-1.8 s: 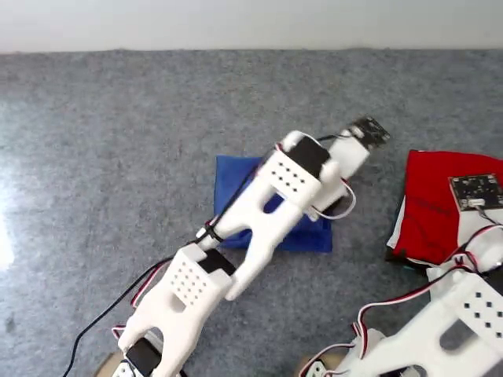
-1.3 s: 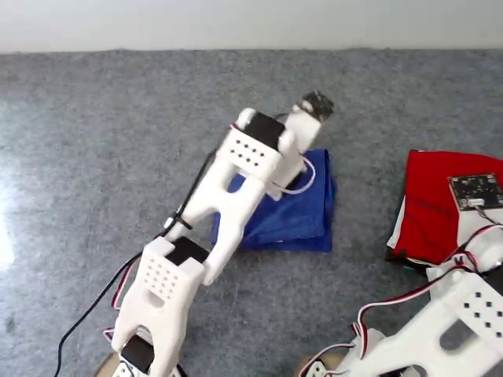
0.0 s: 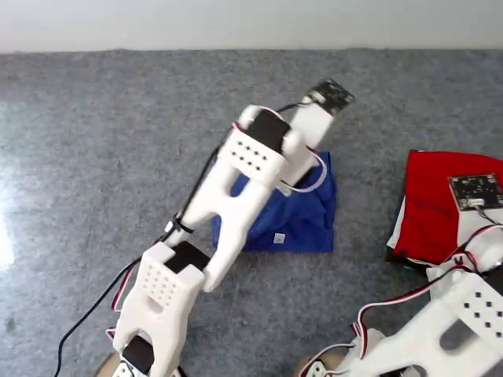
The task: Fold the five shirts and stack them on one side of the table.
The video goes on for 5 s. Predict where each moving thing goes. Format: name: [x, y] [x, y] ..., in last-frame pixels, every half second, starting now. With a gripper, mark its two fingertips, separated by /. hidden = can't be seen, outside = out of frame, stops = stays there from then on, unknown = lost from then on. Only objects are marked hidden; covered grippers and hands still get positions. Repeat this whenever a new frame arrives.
folded blue shirt: [273, 203] [273, 203] [273, 203] [273, 203] [273, 203] [273, 203] [273, 203] [279, 203] [294, 193] [297, 176] [297, 174]
left gripper: [279, 170]/[286, 175] [256, 178]/[263, 182] [323, 221]/[329, 228] [255, 161]/[262, 165] [151, 173]/[159, 174] [58, 198]/[68, 198] [45, 204]/[54, 203] [34, 207]/[44, 207] stops
right gripper: [446, 262]/[456, 261] [446, 262]/[456, 261] [446, 262]/[456, 261] [422, 248]/[431, 246] [370, 222]/[379, 220] [319, 199]/[328, 197] [301, 196]/[309, 193] [307, 199]/[315, 196] [318, 183]/[323, 178] [318, 159]/[320, 151] [314, 133]/[323, 129]

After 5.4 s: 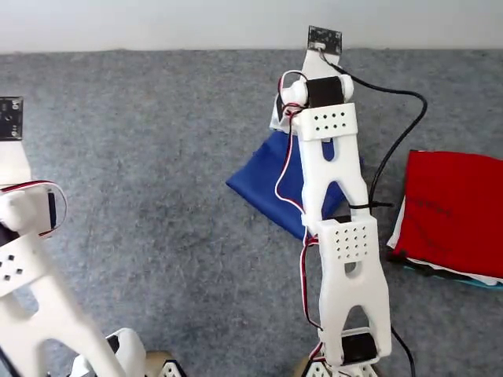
folded blue shirt: [297, 174] [297, 174] [297, 174] [298, 174] [313, 166] [368, 155] [429, 172] [452, 203] [454, 208] [456, 206] [457, 204]
left gripper: [35, 207]/[44, 207] [36, 207]/[46, 207] [36, 207]/[46, 207] [36, 207]/[46, 207] [36, 207]/[46, 207] [36, 207]/[46, 207] [37, 208]/[47, 208] [40, 210]/[50, 210] [41, 210]/[50, 210] [41, 210]/[50, 210] [48, 203]/[57, 202]
right gripper: [294, 126]/[316, 128] [280, 157]/[318, 168] [285, 173]/[318, 182] [295, 174]/[314, 182] [322, 165]/[330, 169] [372, 142]/[381, 144] [439, 162]/[448, 162] [478, 193]/[488, 193] [484, 188]/[501, 191] [481, 184]/[499, 183] [459, 178]/[475, 175]

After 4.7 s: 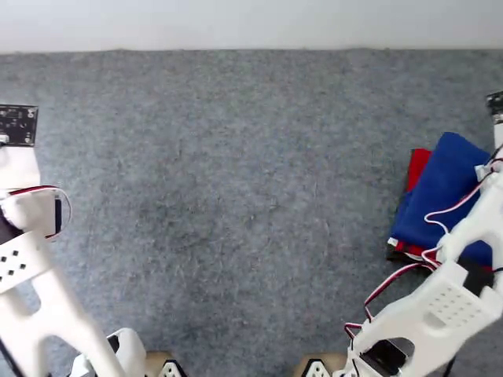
left gripper: [41, 210]/[50, 210] [53, 198]/[62, 196] [71, 191]/[80, 187] [106, 206]/[115, 201] [123, 224]/[131, 220] [134, 236]/[143, 234] [141, 249]/[149, 248] [138, 253]/[147, 252] stops
right gripper: [479, 185]/[497, 181] [445, 173]/[461, 171] [410, 173]/[424, 173] [371, 214]/[381, 218] [336, 235]/[347, 238] [329, 258]/[339, 259] [325, 273]/[336, 273] stops

